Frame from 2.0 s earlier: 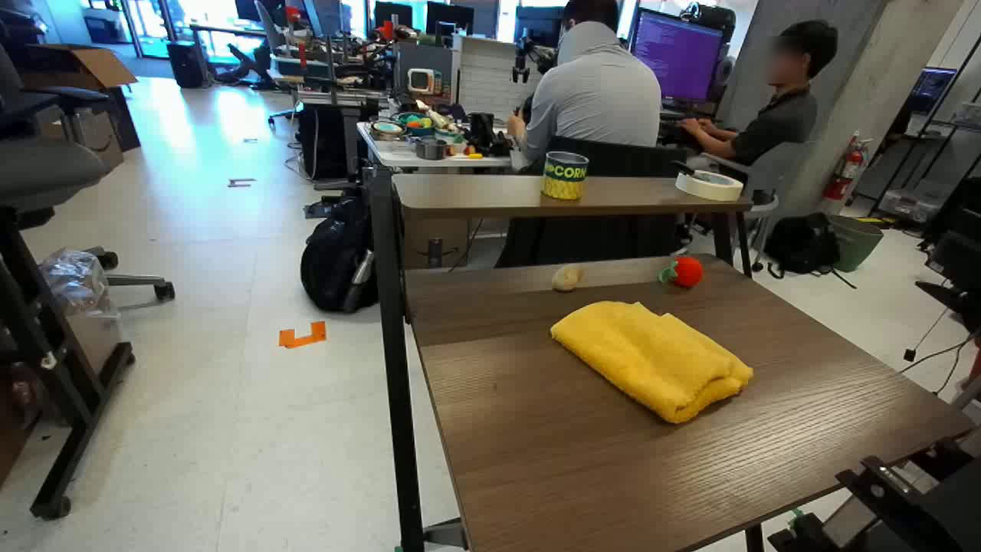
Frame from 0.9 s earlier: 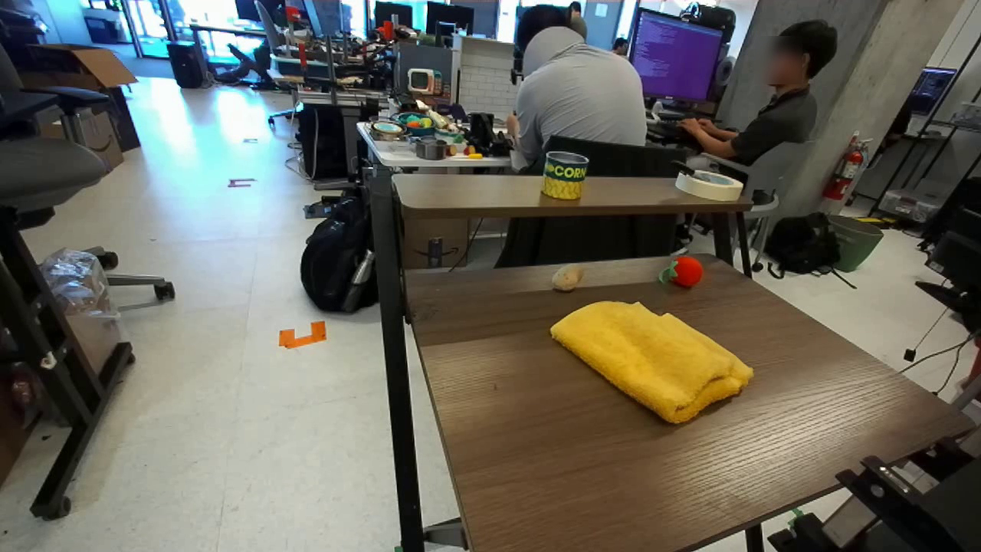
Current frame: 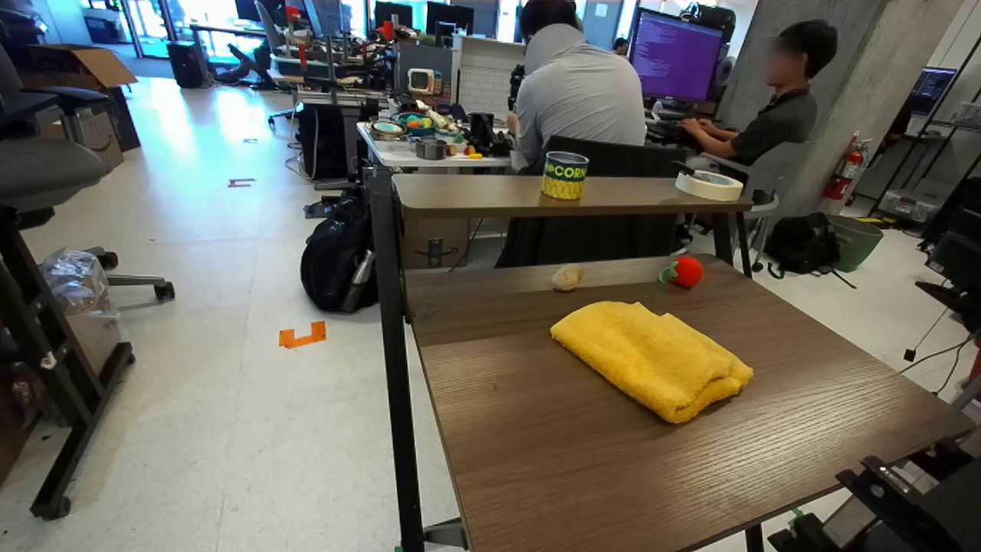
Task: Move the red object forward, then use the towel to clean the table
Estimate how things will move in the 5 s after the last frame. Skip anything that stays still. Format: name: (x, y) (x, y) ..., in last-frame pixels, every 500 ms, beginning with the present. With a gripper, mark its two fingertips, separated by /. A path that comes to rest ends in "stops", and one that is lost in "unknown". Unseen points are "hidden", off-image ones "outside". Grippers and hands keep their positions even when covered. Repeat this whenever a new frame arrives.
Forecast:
gripper: outside outside outside outside outside outside outside outside/(957, 47) (939, 78)/(857, 59) (854, 166)/(784, 152) (834, 193)/(768, 183)

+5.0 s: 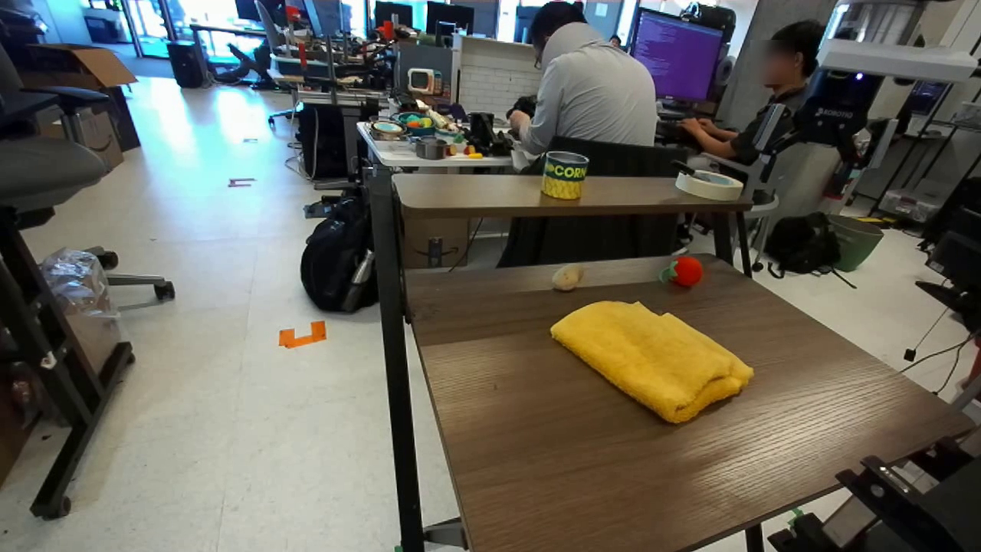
red plush tomato toy: (684, 271) (684, 271) (684, 271) (684, 271) (684, 271) (684, 271) (683, 271) (679, 269) (691, 273) (769, 316) (848, 359)
gripper: (834, 193)/(768, 183) (835, 191)/(768, 180) (807, 187)/(746, 176) (755, 234)/(699, 226) (747, 242)/(692, 235) (737, 252)/(683, 245) (717, 272)/(667, 264) (690, 278)/(664, 274) (692, 274)/(676, 271) (776, 312)/(758, 310) (858, 365)/(837, 364)

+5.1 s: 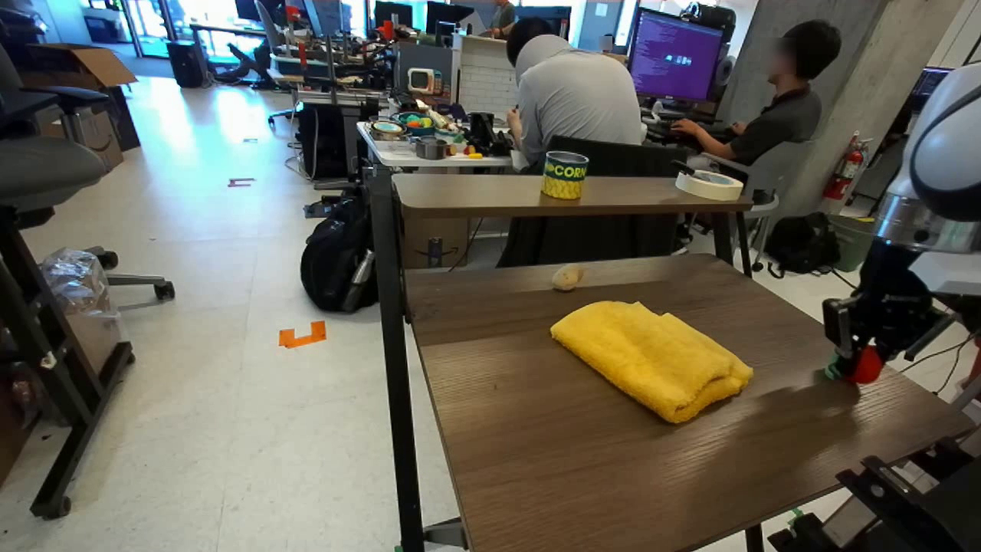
red plush tomato toy: (858, 365) (899, 397) (880, 391) (882, 394) stops
yellow folded towel: (653, 359) (653, 359) (653, 359) (653, 359) (653, 359) (653, 359) (653, 359) (653, 359) (649, 355) (643, 356) (574, 380)
gripper: (868, 372)/(846, 371) (918, 406)/(885, 404) (919, 392)/(844, 387) (895, 334)/(820, 324) (838, 285)/(771, 273) (841, 289)/(773, 278) (749, 291)/(686, 283) (671, 332)/(610, 331) (659, 338)/(600, 338) (655, 343)/(595, 344) (585, 370)/(523, 387)

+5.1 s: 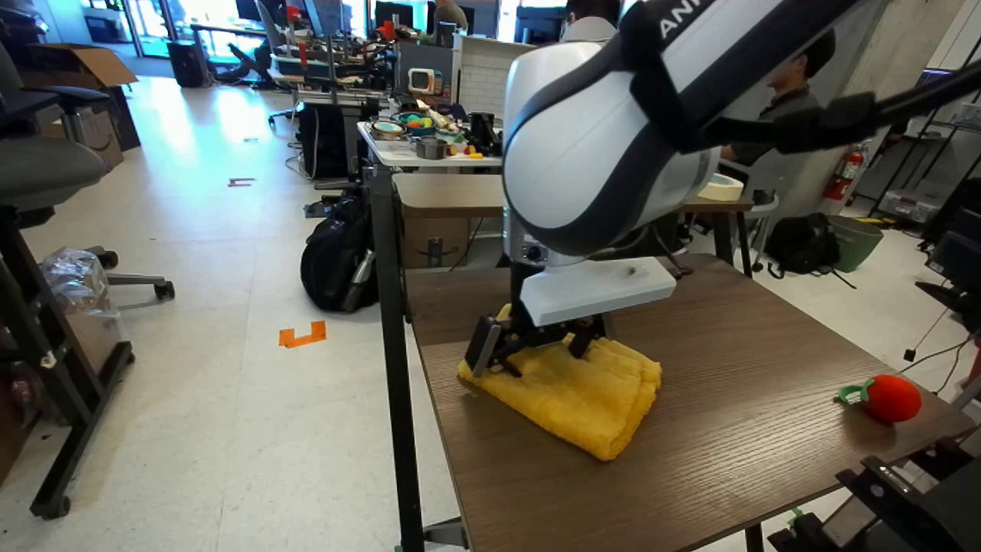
yellow folded towel: (564, 383) (567, 367) (569, 351) (577, 365) (567, 406) (567, 445) (619, 437) (657, 409) (676, 379) (697, 358) (734, 340)
gripper: (575, 372)/(512, 392) (556, 352)/(495, 369) (576, 339)/(519, 349) (590, 358)/(537, 386) (564, 383)/(519, 433) (552, 426)/(514, 486) (613, 423)/(568, 458) (662, 394)/(608, 403) (671, 379)/(617, 381) (699, 359)/(644, 353) (737, 345)/(681, 329)

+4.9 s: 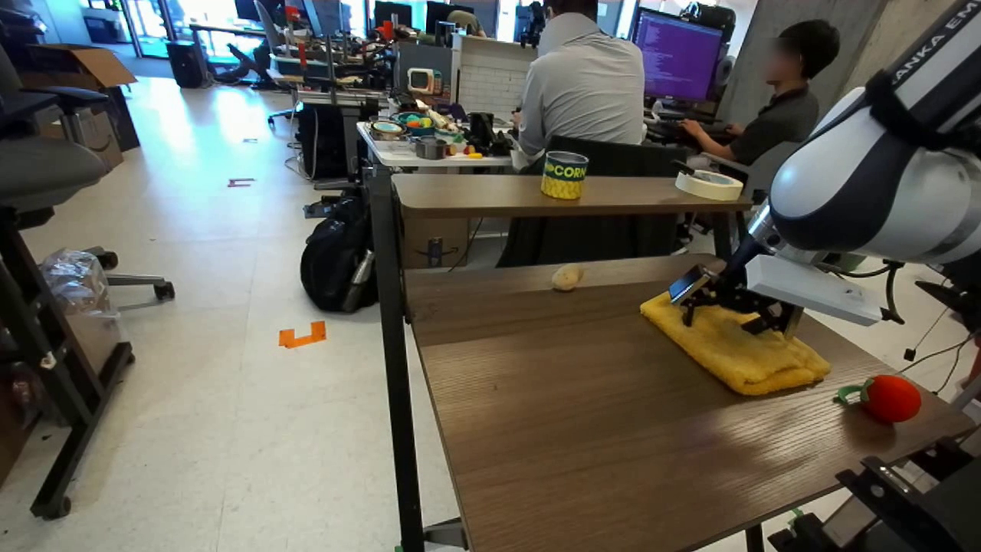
yellow folded towel: (736, 340) (724, 338) (734, 316) (737, 300) (752, 305) (765, 312) (701, 287) (680, 298) (660, 336) (656, 379) (634, 409)
gripper: (737, 345)/(682, 329) (730, 342)/(674, 326) (742, 315)/(690, 290) (745, 306)/(702, 276) (761, 316)/(712, 291) (766, 320)/(716, 296) (708, 287)/(668, 257) (681, 306)/(636, 283) (662, 338)/(609, 328) (649, 371)/(595, 382) (618, 412)/(563, 445)

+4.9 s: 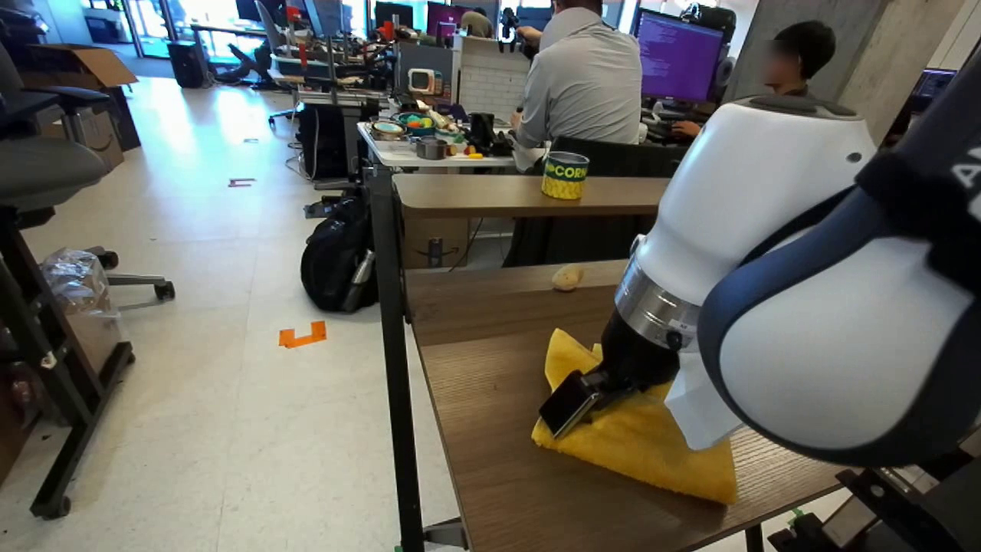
yellow folded towel: (638, 419) (623, 384) (639, 355) (626, 350) (586, 344) (545, 337) (526, 343) (539, 368) (555, 428) (612, 416) (676, 375)
gripper: (623, 404)/(568, 433) (615, 375)/(560, 394) (634, 348)/(582, 356) (630, 351)/(576, 360) (548, 369)/(488, 384) (517, 341)/(457, 349) (538, 331)/(483, 335) (544, 352)/(492, 378) (532, 407)/(489, 464) (589, 403)/(548, 451) (666, 365)/(621, 384)

